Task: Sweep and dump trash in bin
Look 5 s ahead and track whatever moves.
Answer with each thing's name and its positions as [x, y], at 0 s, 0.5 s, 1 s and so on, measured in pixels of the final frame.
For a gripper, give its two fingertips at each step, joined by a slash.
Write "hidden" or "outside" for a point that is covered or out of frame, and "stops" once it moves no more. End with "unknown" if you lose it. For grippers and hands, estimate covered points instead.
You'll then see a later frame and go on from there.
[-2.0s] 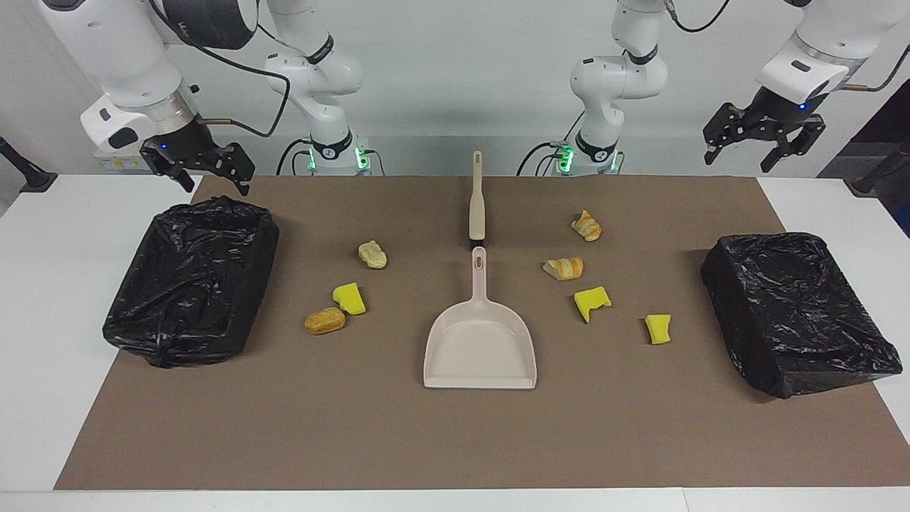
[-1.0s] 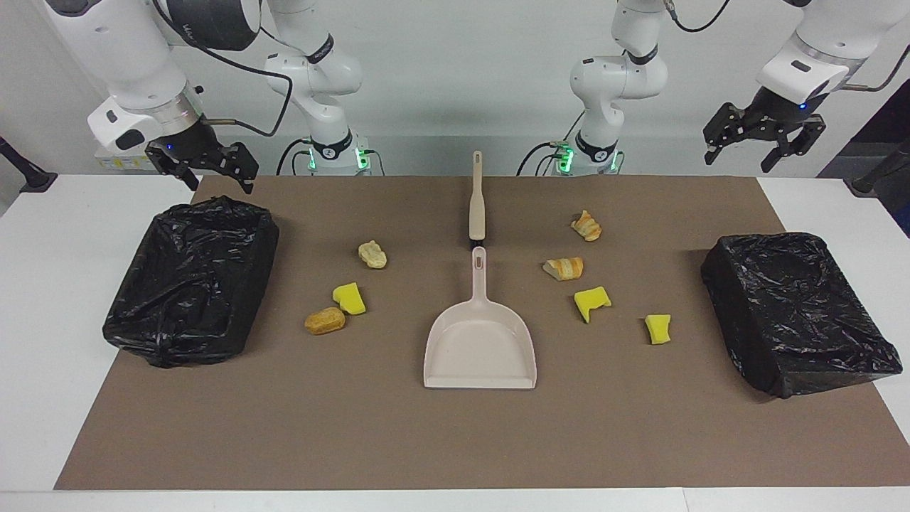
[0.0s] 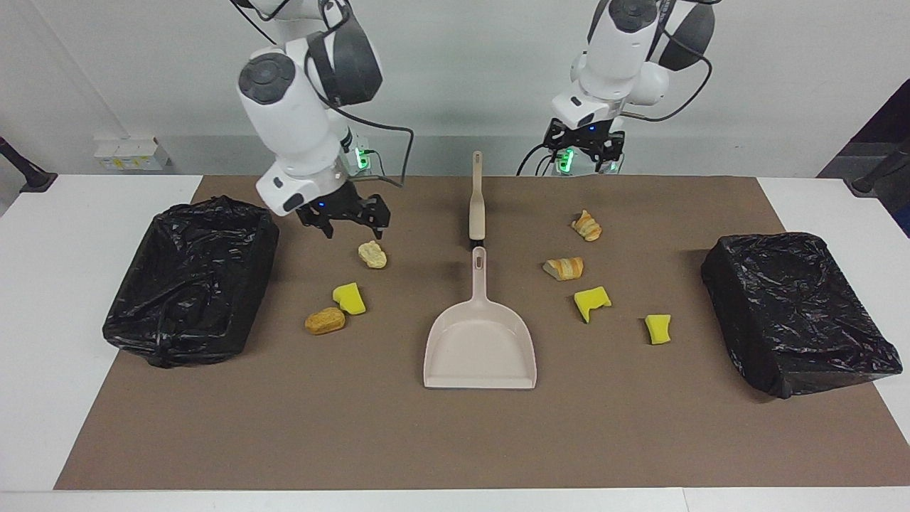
beige dustpan: [479, 336] [479, 336] [479, 336] [469, 337] [474, 337] [445, 341] [455, 309] [456, 272] [456, 269] [456, 263] [456, 260]
beige hand brush: [476, 203] [476, 203] hidden hidden hidden [555, 240] [627, 262] [679, 288] [656, 286] [596, 279] [581, 253]
striped croissant: [563, 267] [563, 267] [563, 267] [563, 267] [563, 267] [563, 267] [563, 267] [563, 267] [560, 266] [551, 263] [541, 259]
yellow sponge piece: [591, 302] [591, 302] [591, 302] [591, 302] [591, 302] [591, 302] [591, 302] [591, 302] [582, 299] [556, 292] [538, 289]
yellow sponge piece: [658, 329] [658, 329] [658, 329] [658, 329] [658, 329] [658, 329] [658, 329] [658, 329] [636, 324] [579, 314] [549, 307]
robot's left gripper: [556, 161]/[596, 168] [495, 165]/[531, 173] [465, 176]/[497, 182] [469, 179]/[487, 181] [494, 184]/[504, 184] [551, 204]/[561, 204] [629, 226]/[640, 226] [663, 250]/[674, 249] [649, 256]/[660, 256] [577, 242]/[587, 243] [557, 214]/[567, 214]
robot's right gripper: [333, 235]/[378, 236] [427, 252]/[468, 257] [459, 267]/[497, 272] [467, 279]/[484, 281] [464, 284]/[478, 283] [401, 284]/[414, 277] [394, 280]/[401, 268] [404, 264]/[406, 253] stops

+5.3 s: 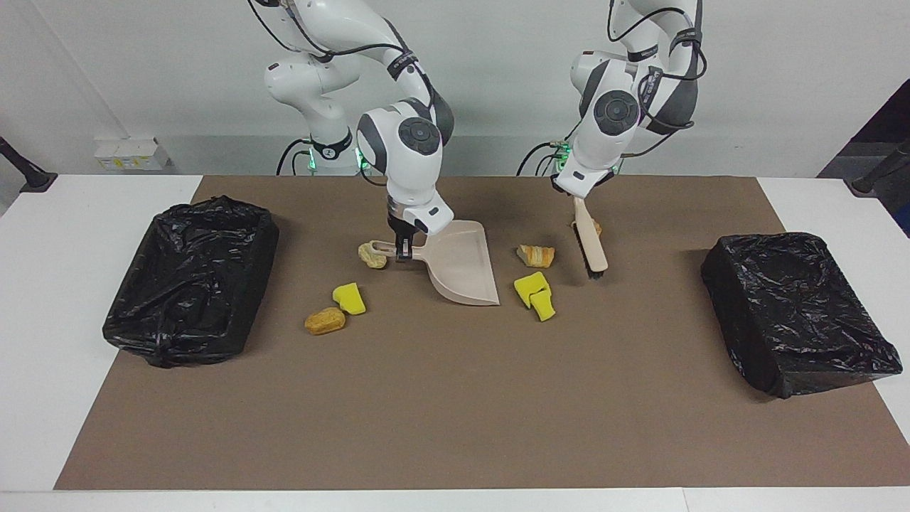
beige dustpan: [455, 260] [453, 260] [452, 262] [452, 263] [452, 263] [452, 263] [452, 263] [452, 263] [452, 263] [451, 263] [441, 272]
beige hand brush: [587, 233] [609, 201] [590, 221] [559, 248] [518, 246] [510, 246] [532, 263] [512, 259] [493, 238] [514, 228] [521, 228]
small croissant: [586, 225] [586, 225] [577, 241] [546, 267] [501, 269] [475, 265] [476, 266] [471, 261] [465, 258] [467, 266] [459, 274]
striped croissant: [536, 256] [536, 256] [536, 256] [524, 253] [489, 247] [471, 242] [475, 240] [471, 240] [466, 239] [468, 240] [461, 248]
yellow sponge piece: [530, 287] [530, 287] [530, 287] [523, 290] [494, 291] [468, 286] [468, 286] [458, 280] [447, 275] [454, 282] [443, 292]
yellow sponge piece: [542, 304] [542, 304] [542, 304] [541, 304] [522, 300] [497, 294] [498, 294] [483, 285] [467, 277] [477, 291] [467, 301]
robot's left gripper: [570, 190]/[580, 187] [576, 170]/[583, 164] [558, 199]/[565, 194] [529, 229]/[538, 227] [484, 210]/[493, 210] [493, 206]/[503, 206] [532, 232]/[542, 232] [505, 225]/[515, 227] [483, 204]/[493, 204] [498, 194]/[508, 193] [512, 195]/[522, 193]

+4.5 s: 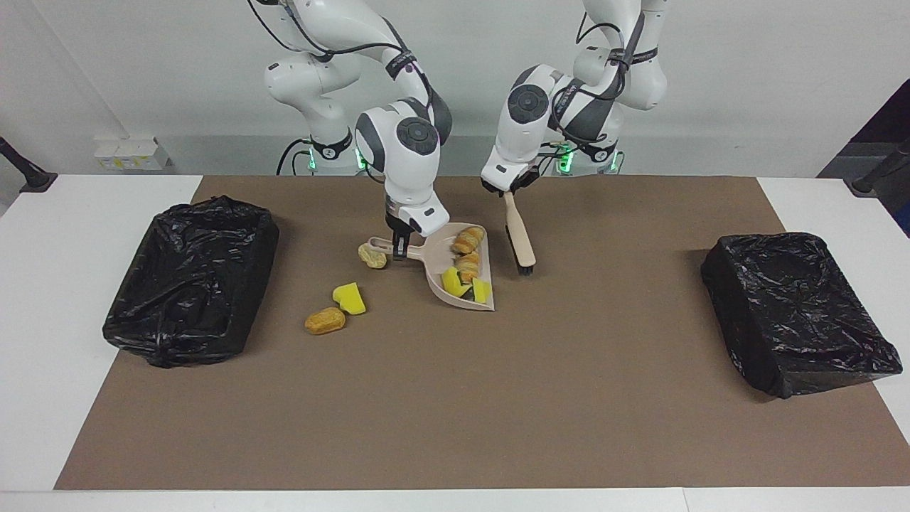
beige dustpan: [451, 263] [440, 273] [430, 283] [381, 277] [299, 270] [181, 248] [170, 252] [142, 231] [151, 228] [227, 261] [309, 293]
beige hand brush: [516, 228] [522, 228] [527, 228] [506, 214] [494, 205] stops
small croissant: [466, 266] [459, 275] [451, 284] [403, 277] [322, 270] [204, 255] [199, 264] [210, 268] [218, 269] hidden [218, 269]
striped croissant: [468, 240] [461, 249] [454, 257] [407, 248] [330, 241] [217, 226] [212, 237] [227, 244] [237, 247] hidden [237, 247]
yellow sponge piece: [454, 282] [442, 293] [431, 304] [381, 300] [296, 295] [173, 273] [170, 282] [182, 288] [189, 290] stops
yellow sponge piece: [476, 292] [467, 302] [457, 312] [407, 308] [320, 302] [202, 283] [201, 294] [206, 299] stops
robot's left gripper: [500, 195]/[509, 193] [512, 195]/[522, 193] [514, 194]/[523, 193] [491, 180]/[500, 180] [485, 178]/[494, 178] [483, 181]/[501, 180] [514, 193]/[550, 193] [608, 180]/[653, 183] [654, 162]/[701, 167] [671, 170]/[720, 174] [684, 172]/[733, 176]
robot's right gripper: [398, 259]/[399, 248] [389, 271]/[391, 259] [364, 281]/[367, 269] [301, 275]/[303, 262] [203, 266]/[208, 252] [94, 234]/[102, 222] [85, 228]/[94, 215] [52, 202]/[60, 188] [58, 194]/[68, 181] [160, 219]/[172, 208] [261, 236]/[276, 229]

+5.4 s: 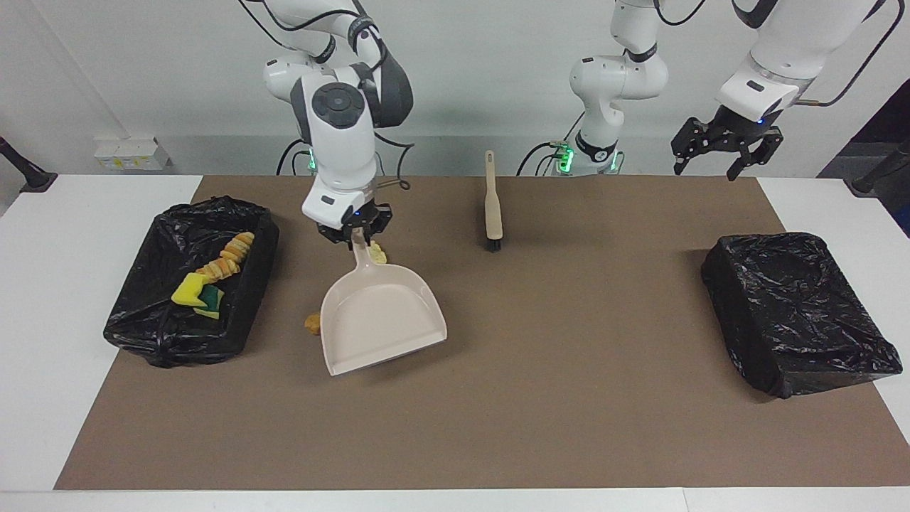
beige dustpan: [378, 311] [436, 321] [476, 328] [503, 334] stops
beige hand brush: [492, 203] [492, 203] [492, 203] hidden [492, 203] [492, 203] [492, 203] [492, 203] [481, 213] [461, 221] [419, 232]
robot's left gripper: [681, 171]/[730, 176] [682, 170]/[731, 174] [681, 170]/[731, 174] [681, 170]/[731, 174] [680, 170]/[730, 175] [659, 185]/[708, 192] [561, 232]/[606, 241] [501, 274]/[541, 280] [490, 278]/[529, 283] [493, 279]/[520, 283] [502, 287]/[514, 290]
robot's right gripper: [345, 246]/[360, 243] [437, 259]/[451, 258] [493, 276]/[507, 277] [489, 271]/[524, 271] [476, 226]/[517, 226] [473, 187]/[509, 186] [478, 173]/[507, 174] [483, 175]/[497, 176] [485, 182]/[494, 182] [445, 187]/[455, 188] [382, 194]/[393, 195]

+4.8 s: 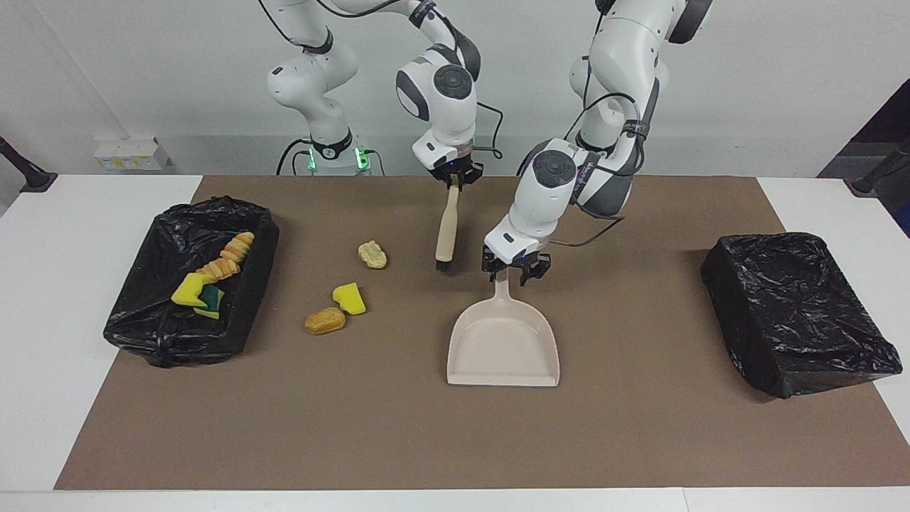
beige dustpan: [503, 334] [508, 340] [521, 314] [526, 296] [525, 279] [520, 275] [518, 274] stops
beige hand brush: [448, 223] [366, 249] [308, 292] [304, 302] [329, 299] [404, 292] [457, 278] [485, 270] [443, 255] [389, 250] [351, 237]
yellow sponge piece: [348, 297] [348, 297] [348, 297] [348, 297] [358, 295] [429, 286] [491, 270] [512, 266] stops
brown bread roll: [324, 321] [324, 321] [324, 321] [327, 320] [353, 316] [429, 312] [473, 309] [507, 305] stops
robot's left gripper: [493, 283]/[513, 286] [516, 287]/[529, 290] [553, 262]/[564, 269] [569, 254]/[576, 264] [569, 250]/[574, 261] [564, 249]/[568, 260] [563, 251]/[567, 262] [563, 254]/[567, 265] [563, 255]/[567, 265] [563, 255]/[567, 265] [553, 248]/[558, 258]
robot's right gripper: [403, 186]/[413, 187] [342, 213]/[353, 214] [299, 252]/[311, 253] [307, 258]/[318, 259] [347, 254]/[357, 254] [406, 252]/[416, 253] [452, 236]/[462, 236] [492, 227]/[502, 226] [454, 208]/[465, 208] [362, 203]/[372, 205] [349, 190]/[358, 193]

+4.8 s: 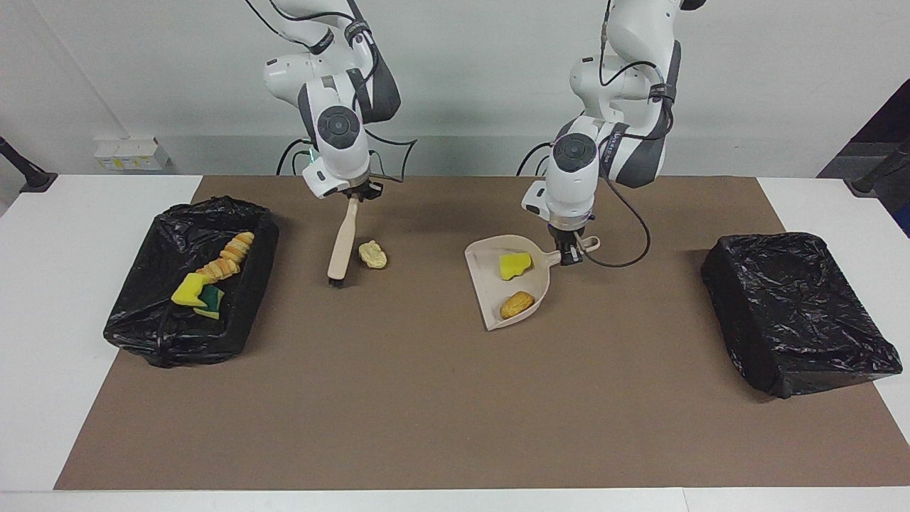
beige dustpan: [515, 276] [509, 273] [506, 272] [506, 272] [506, 272] [512, 272] [532, 268] [551, 265] [558, 281] stops
beige hand brush: [344, 238] [357, 236] [397, 238] [461, 241] [481, 236] [461, 237] [433, 250] [460, 267] [475, 265] [496, 257] [501, 250]
yellow sponge piece: [515, 265] [509, 261] [506, 259] [509, 259] [513, 259] [518, 260] [535, 260] [555, 258] [561, 272] stops
brown bread roll: [516, 304] [511, 301] [508, 299] [509, 299] [509, 299] [514, 299] [531, 297] [550, 295] [560, 311] stops
pale pastry piece: [373, 255] [379, 255] [413, 261] [478, 268] [504, 267] [495, 273] [483, 282] [490, 284] [496, 282] [515, 278] [531, 273]
robot's left gripper: [561, 253]/[566, 264] [551, 247]/[555, 257] [551, 246]/[556, 256] [552, 247]/[556, 256] [552, 247]/[557, 256] [557, 248]/[562, 258] [581, 252]/[585, 262] [599, 244]/[603, 255] [611, 264]/[616, 275] [608, 265]/[613, 275] [601, 263]/[606, 273]
robot's right gripper: [352, 198]/[362, 200] [359, 195]/[368, 197] [401, 203]/[411, 205] [457, 206]/[467, 204] [465, 196]/[475, 193] [431, 192]/[440, 189] [412, 212]/[422, 210] [446, 232]/[455, 229] [449, 230]/[459, 227] [482, 220]/[492, 217] [496, 212]/[505, 208]

